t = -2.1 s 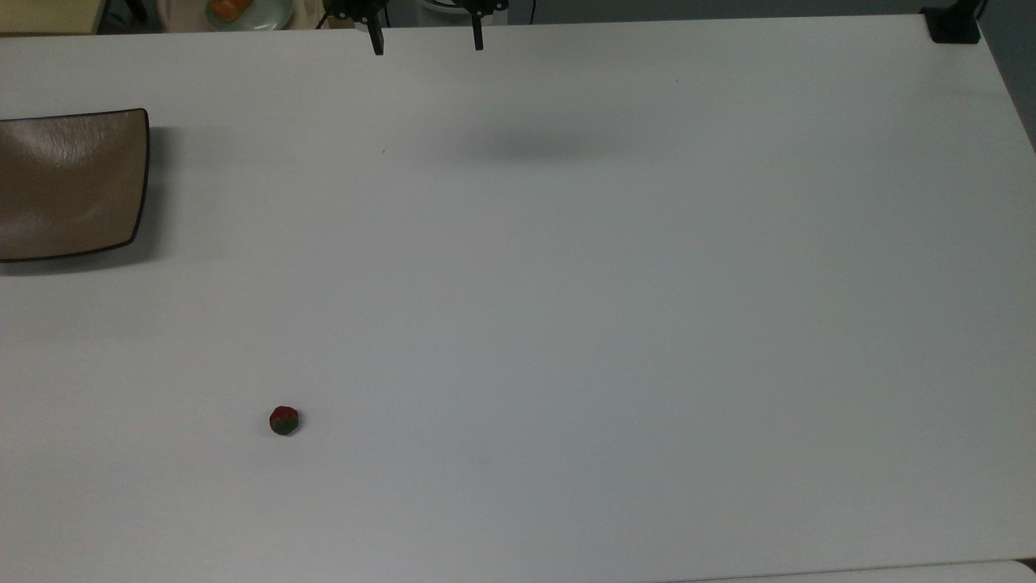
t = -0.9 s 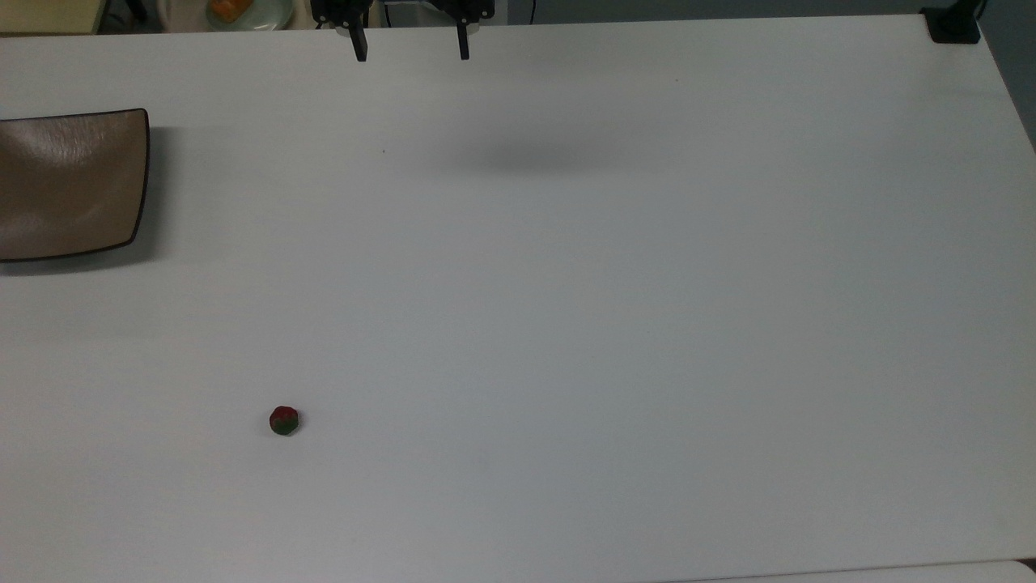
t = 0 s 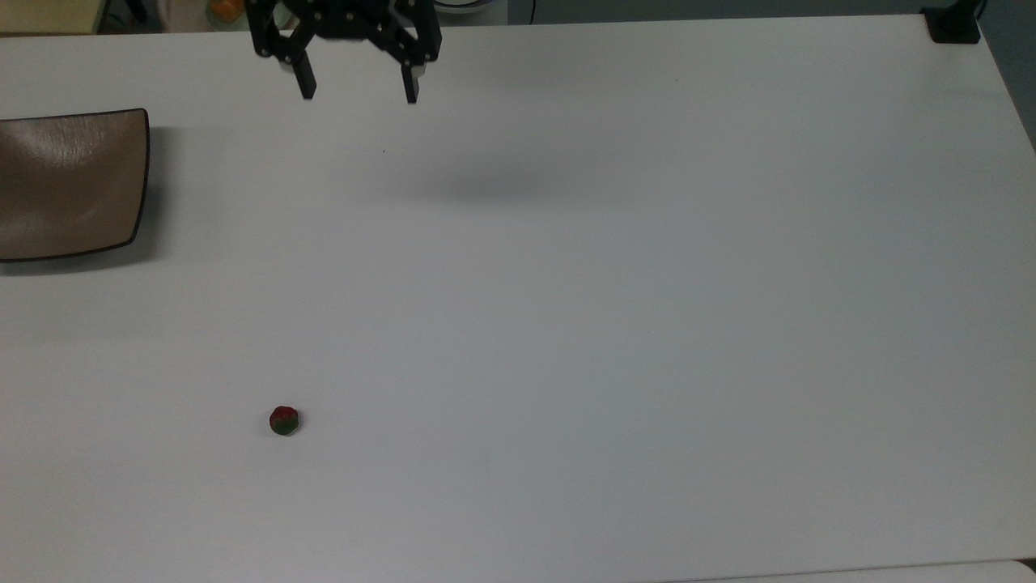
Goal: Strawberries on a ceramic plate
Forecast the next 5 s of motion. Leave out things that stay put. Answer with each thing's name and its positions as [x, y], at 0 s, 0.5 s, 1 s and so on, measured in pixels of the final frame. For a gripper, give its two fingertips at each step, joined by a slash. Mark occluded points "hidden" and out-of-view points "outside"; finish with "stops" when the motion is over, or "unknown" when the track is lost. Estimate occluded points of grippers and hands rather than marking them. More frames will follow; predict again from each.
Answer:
red and green strawberry: [285, 421] [285, 421] [285, 421] [285, 421] [285, 421] [285, 421] [285, 421] [286, 421] [289, 423] [280, 419] [269, 374]
gripper: [316, 93]/[409, 97] [285, 196]/[377, 204] [251, 282]/[339, 295] [228, 344]/[312, 359] [242, 382]/[321, 397] [251, 392]/[327, 407] [254, 405]/[329, 418] [261, 418]/[318, 428] [274, 426]/[300, 430] [268, 428]/[294, 432] [246, 390]/[274, 394]

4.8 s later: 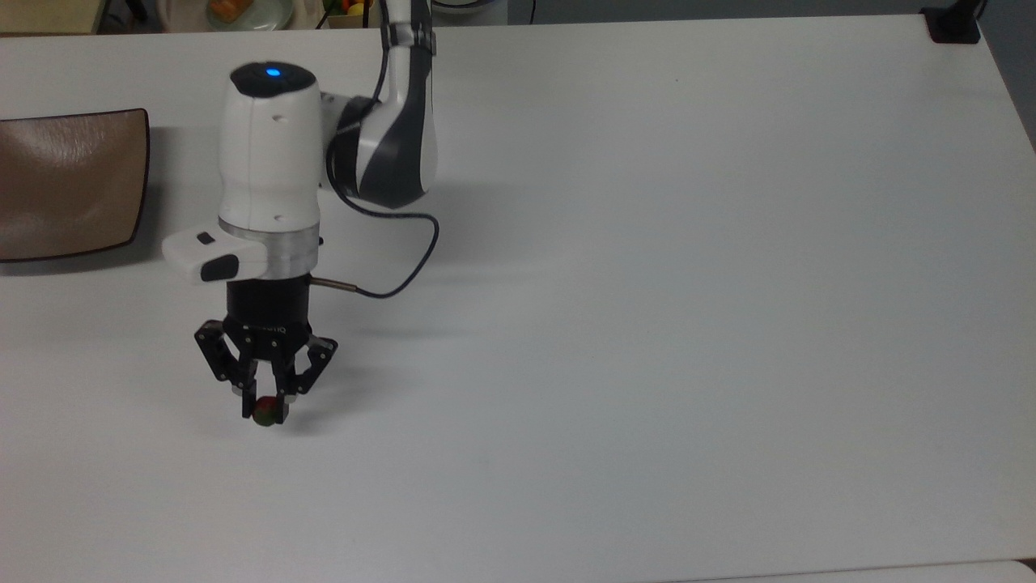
red and green strawberry: [265, 411] [273, 321] [274, 225] [212, 157] [130, 131] [87, 141] [63, 172] [62, 183] stops
gripper: [252, 415]/[279, 420] [253, 338]/[281, 343] [266, 221]/[295, 225] [206, 162]/[234, 166] [113, 129]/[142, 130] [74, 147]/[101, 145] [47, 178]/[74, 177] [45, 192]/[78, 190] [10, 183]/[89, 181] [17, 98]/[104, 101] outside

